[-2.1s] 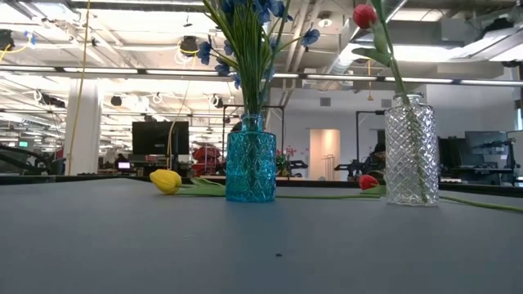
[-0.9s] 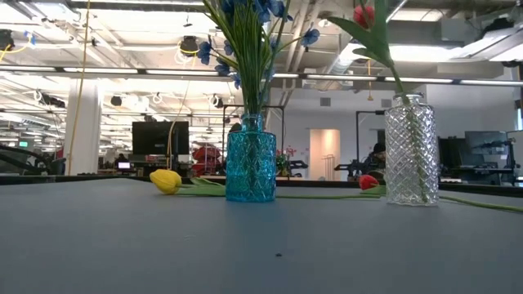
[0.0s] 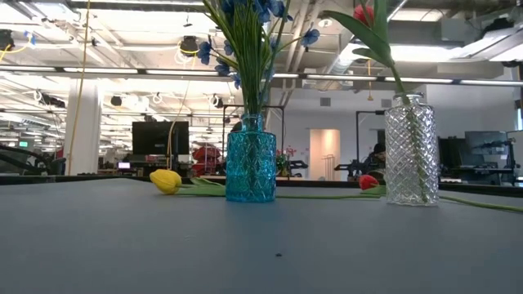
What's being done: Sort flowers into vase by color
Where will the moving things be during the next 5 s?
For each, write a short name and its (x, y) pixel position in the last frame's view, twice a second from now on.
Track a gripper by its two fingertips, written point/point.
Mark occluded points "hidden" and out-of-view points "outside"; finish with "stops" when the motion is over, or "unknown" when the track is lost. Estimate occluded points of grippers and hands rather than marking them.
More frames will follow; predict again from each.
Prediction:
red tulip: (433, 194) (433, 194) (433, 194) (433, 194) (436, 191) (439, 188) (443, 184) (419, 92) (404, 37) hidden hidden
robot's right gripper: outside (493, 159)/(503, 162) (430, 173)/(442, 176) (423, 192)/(432, 192) (425, 196)/(435, 196) (453, 199)/(457, 198) (458, 188)/(458, 188) (424, 114)/(424, 114) (414, 15)/(414, 15) outside outside

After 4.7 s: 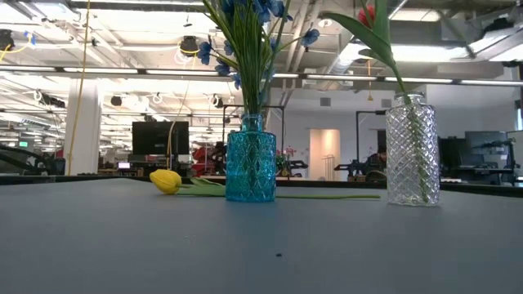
red tulip: hidden hidden (392, 12) (392, 15) (391, 45) (394, 88) stops
yellow tulip: (245, 189) (245, 189) (245, 189) (245, 189) (245, 189) (245, 189) (245, 189) (245, 189) (245, 189) (228, 189) (192, 187)
robot's left gripper: outside outside outside outside outside outside (158, 80)/(144, 76) (179, 135)/(173, 136) (197, 163)/(193, 167) (200, 196)/(195, 203) (162, 186)/(161, 186)
robot's right gripper: outside outside outside outside (386, 8)/(389, 13) outside outside outside outside stops

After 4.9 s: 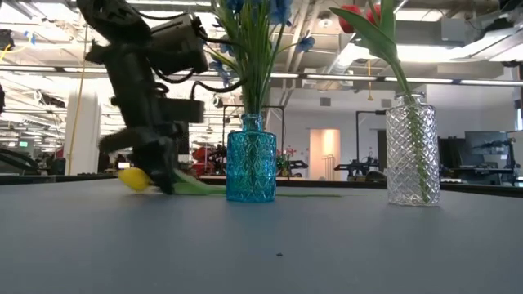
yellow tulip: (211, 188) (119, 182) (37, 179) (82, 63) (168, 117) (189, 123) (211, 129) (230, 136) (238, 147) (245, 158) (400, 30)
robot's left gripper: (174, 192)/(173, 193) (88, 160)/(88, 160) outside outside outside (41, 152)/(41, 152) (66, 160)/(66, 160) (94, 163)/(94, 163) (124, 163)/(123, 163) (132, 133)/(98, 123) (145, 14)/outside
robot's right gripper: outside outside outside outside outside outside (378, 75)/(358, 109) (401, 121)/(391, 138) (434, 132)/(433, 134) outside outside

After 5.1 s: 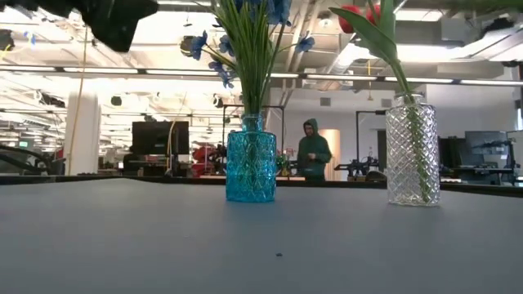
yellow tulip: (441, 2) hidden hidden hidden hidden hidden (323, 4) hidden hidden hidden hidden
robot's left gripper: (155, 7)/outside (165, 16)/outside outside outside outside outside outside outside outside outside outside
robot's right gripper: outside outside outside outside outside outside outside/(326, 19) outside/(309, 35) (322, 2)/(321, 5) (421, 11)/(421, 13) (394, 29)/(394, 30)

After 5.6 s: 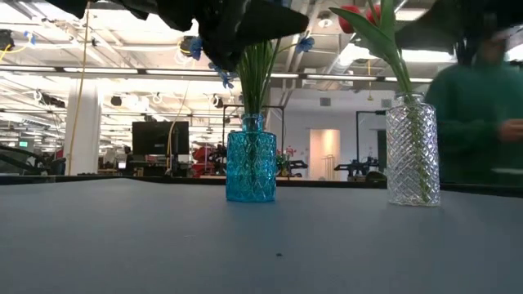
red tulip: (394, 88) (392, 89) (398, 81) (404, 85) stops
yellow tulip: (391, 12) (395, 30) (402, 37) (412, 42) (422, 57) (429, 70) (431, 78) stops
robot's left gripper: (307, 17)/outside (302, 31)/outside (303, 29)/outside (294, 29)/outside (290, 31)/outside (290, 31)/outside (274, 54)/(258, 20) (201, 64)/(177, 45) (153, 58)/(136, 42) (155, 75)/(152, 72) (152, 78)/(151, 78)
robot's right gripper: (386, 43)/(386, 44) (387, 68)/(388, 69) (397, 55)/(397, 59) (399, 53)/(399, 57) (406, 56)/(405, 61) (420, 70)/(413, 82) (501, 97)/(485, 118) outside (515, 123)/(514, 123) (486, 139)/(485, 140) (460, 127)/(460, 128)

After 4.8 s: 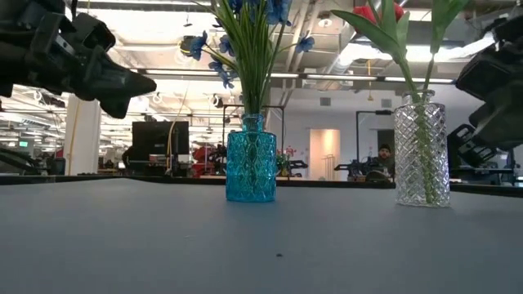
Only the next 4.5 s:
robot's left gripper: (154, 86)/(153, 86) (143, 92)/(143, 92) (136, 91)/(135, 91) (139, 94)/(138, 93) stops
robot's right gripper: (474, 140)/(473, 141) (451, 129)/(450, 130) (447, 132)/(444, 134) stops

